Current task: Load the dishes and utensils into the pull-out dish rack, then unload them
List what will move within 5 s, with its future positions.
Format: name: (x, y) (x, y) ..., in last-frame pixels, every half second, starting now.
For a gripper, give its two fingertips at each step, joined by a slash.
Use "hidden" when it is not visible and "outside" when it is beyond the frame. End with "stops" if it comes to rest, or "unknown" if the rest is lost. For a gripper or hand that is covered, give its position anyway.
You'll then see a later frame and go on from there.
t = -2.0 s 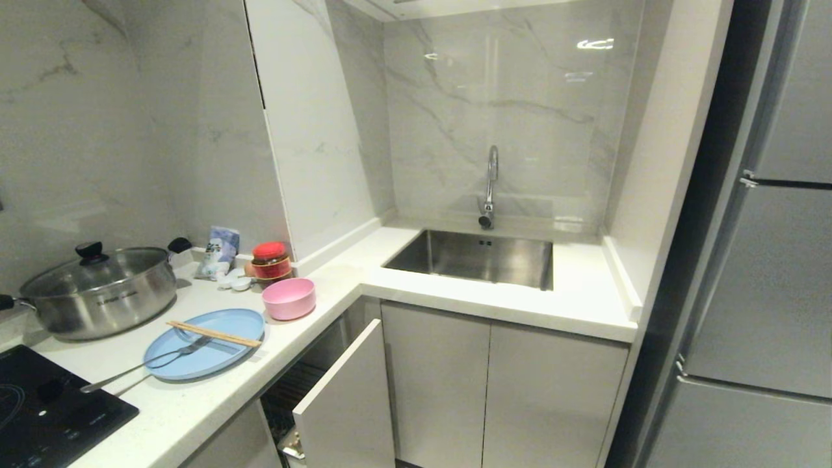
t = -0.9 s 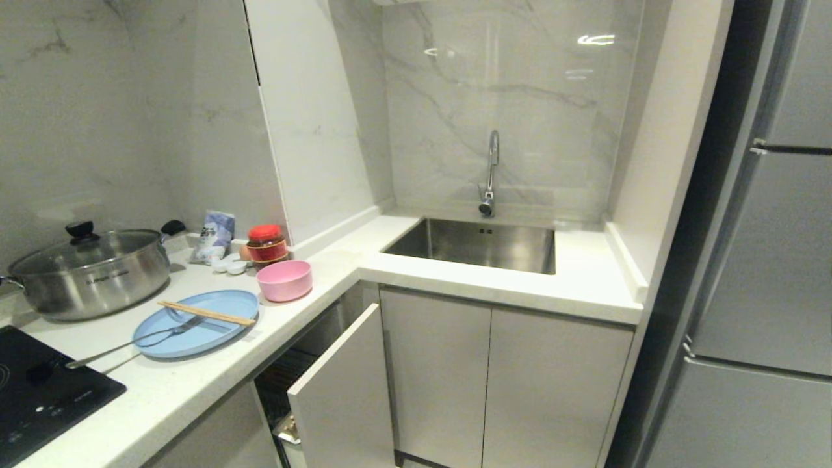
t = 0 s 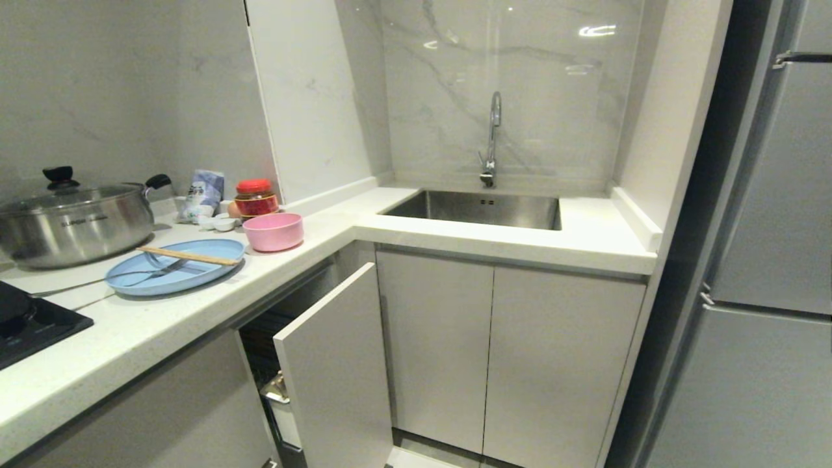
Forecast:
robot's left gripper: outside outside outside outside outside outside outside (46, 210)/(49, 210) (215, 251)/(216, 251) (262, 287)/(264, 287) (284, 304)/(285, 304)

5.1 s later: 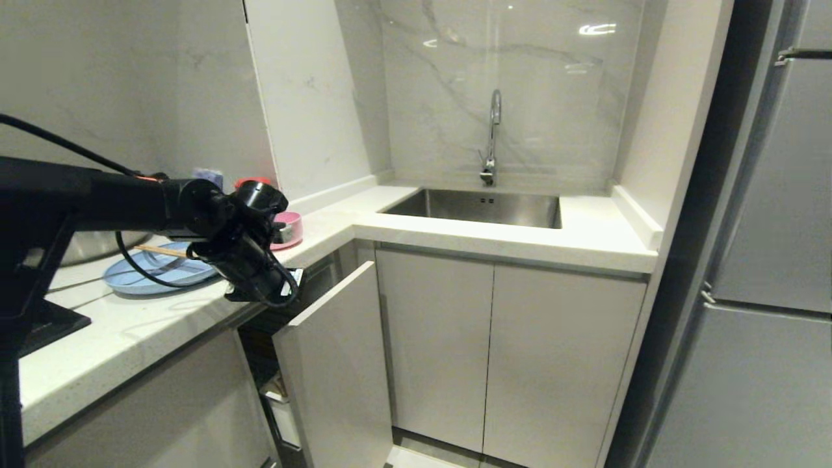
pull-out dish rack drawer: (321, 367) (321, 367) (336, 372) (350, 378) (364, 384) (375, 388) stops
robot's left gripper: (287, 307)/(288, 307) (298, 317)/(299, 317) (322, 323)/(323, 323) (356, 330)/(357, 330) (384, 336)/(385, 336) (390, 340)/(391, 340) (357, 297)/(358, 297) (136, 218)/(137, 217) outside outside outside

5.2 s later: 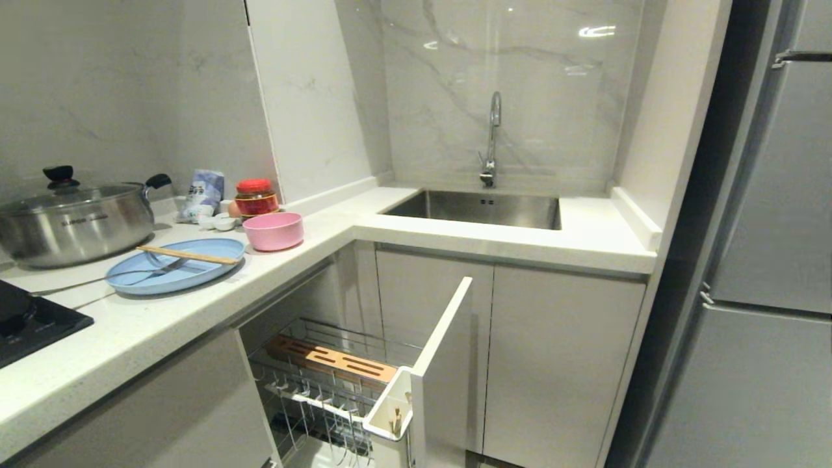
pull-out dish rack drawer: (381, 390) (380, 388) (373, 380) (366, 369) (360, 359) (355, 349) (352, 341) stops
wooden chopsticks: (190, 256) (184, 252) (161, 243) (123, 231) (75, 222) (31, 219) (12, 226) stops
metal fork: (113, 277) (106, 275) (82, 268) (48, 258) (24, 246) (12, 237) hidden hidden hidden hidden hidden

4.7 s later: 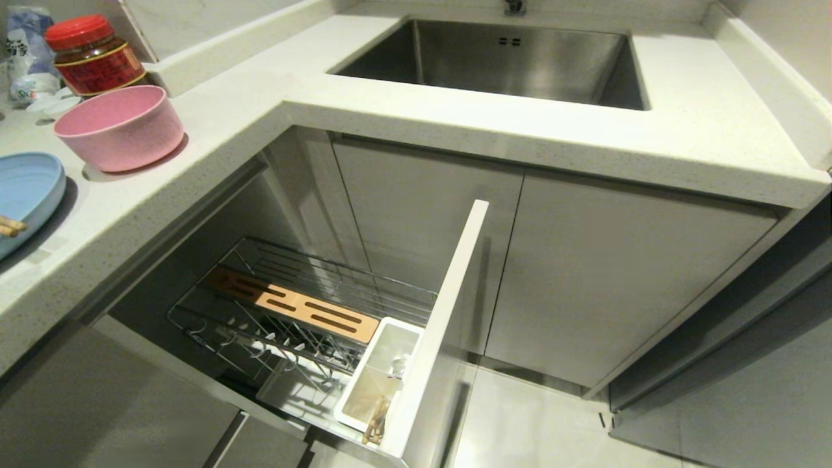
wooden chopsticks: (10, 226) (10, 226) (10, 226) (10, 226) (10, 226) (9, 226) hidden hidden hidden (78, 377) (139, 426)
robot's left gripper: outside outside outside outside outside/(9, 198) outside outside outside outside outside outside

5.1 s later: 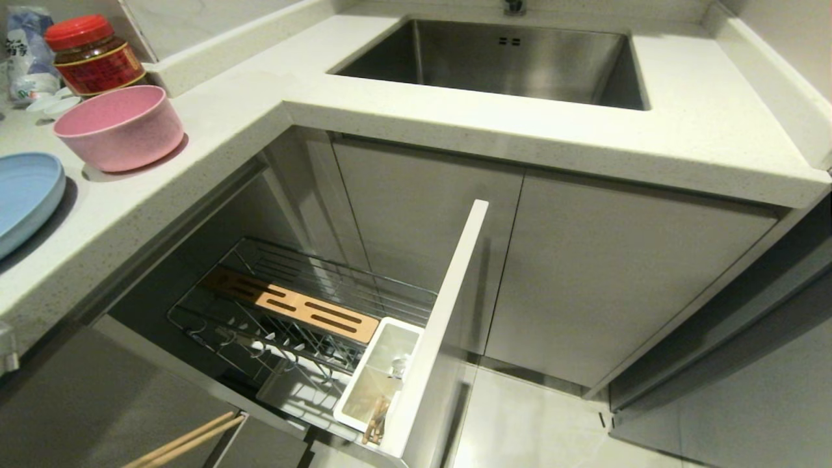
wooden chopsticks: (169, 451) (217, 429) (274, 415) (313, 410) (336, 406) (348, 402) stops
robot's left gripper: outside outside (266, 433)/(272, 437) (310, 428)/(316, 433) (334, 421)/(339, 425) (342, 417)/(348, 421) (333, 409)/(363, 427) (318, 396)/(368, 426) (278, 363)/(329, 388) (195, 320)/(197, 321) outside

